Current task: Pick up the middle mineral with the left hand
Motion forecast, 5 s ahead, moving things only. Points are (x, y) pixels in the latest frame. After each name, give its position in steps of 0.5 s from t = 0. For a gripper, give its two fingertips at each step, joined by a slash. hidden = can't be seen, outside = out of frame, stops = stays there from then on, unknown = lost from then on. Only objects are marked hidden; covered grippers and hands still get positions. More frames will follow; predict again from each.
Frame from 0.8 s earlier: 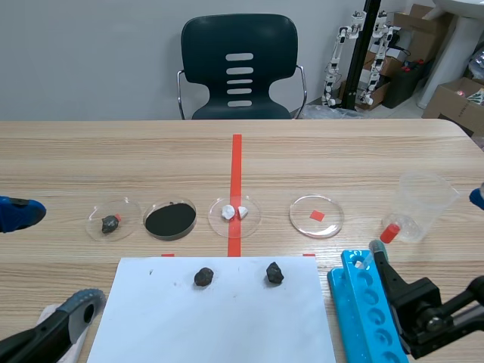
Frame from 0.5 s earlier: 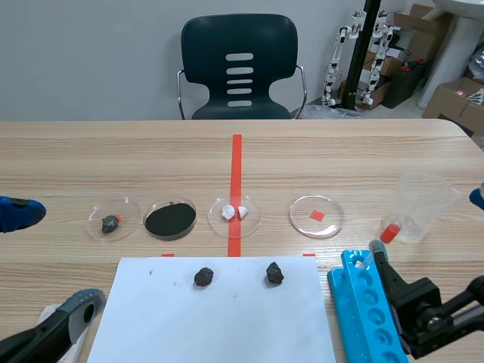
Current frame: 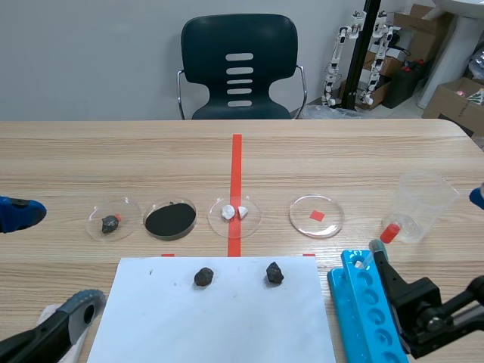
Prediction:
robot's left gripper: (42, 218)/(94, 288) (62, 230)/(112, 298) (120, 227)/(179, 260) (154, 235)/(213, 238) (148, 256)/(207, 256) (173, 276)/(230, 276) (168, 277)/(225, 280) (179, 272)/(221, 273) (189, 273)/(213, 274) (196, 277)/(207, 277) (200, 270)/(209, 271)
robot's right gripper: (381, 246)/(479, 200) (378, 236)/(478, 189) (378, 236)/(478, 189) (379, 237)/(478, 190) (379, 238)/(478, 191) (379, 239)/(478, 192) (379, 240)/(478, 193) stops

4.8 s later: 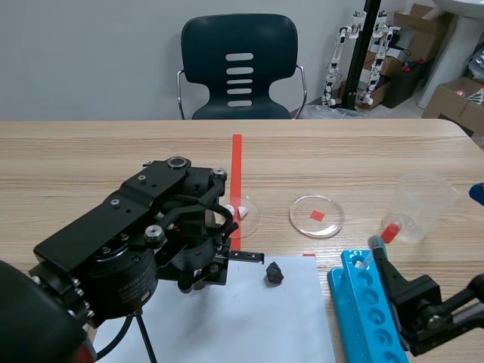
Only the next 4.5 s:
dark rounded mineral: (198, 281) hidden hidden hidden hidden (136, 201) (128, 204) (119, 206) stops
robot's left gripper: (199, 277)/(208, 277) (196, 239)/(205, 239) (174, 189)/(183, 190) (214, 209)/(222, 216) (162, 205)/(170, 212) (115, 196)/(123, 203) (112, 204)/(120, 211) stops

